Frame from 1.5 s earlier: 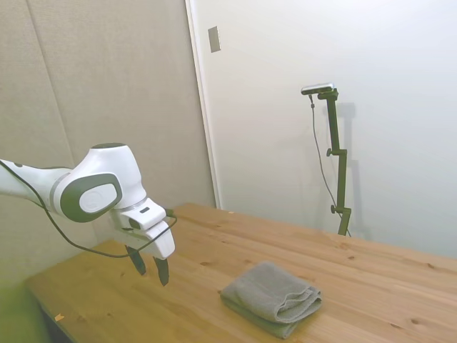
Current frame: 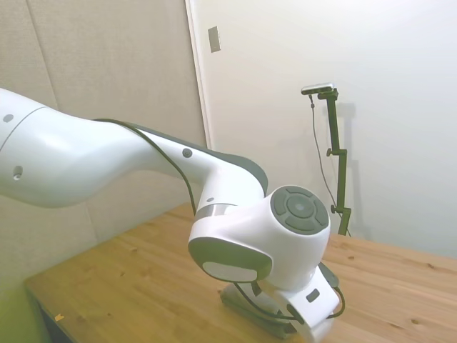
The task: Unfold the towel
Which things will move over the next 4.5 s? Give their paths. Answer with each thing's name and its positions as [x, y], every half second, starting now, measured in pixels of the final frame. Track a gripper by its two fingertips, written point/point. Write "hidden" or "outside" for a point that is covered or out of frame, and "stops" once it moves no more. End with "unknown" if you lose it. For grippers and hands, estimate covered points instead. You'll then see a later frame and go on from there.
gray towel: [271, 299] [271, 299] [271, 299] [271, 299] [270, 297] [266, 292] [255, 281] [247, 287] [247, 288] [244, 290]
gripper: [284, 326]/[258, 293] [282, 328]/[256, 295] [287, 331]/[261, 298] [281, 323]/[265, 303] [278, 314]/[271, 306] [263, 261]/[263, 261] [218, 226]/[218, 226] [191, 250]/[191, 250] [195, 253]/[188, 249] [204, 252]/[189, 245]

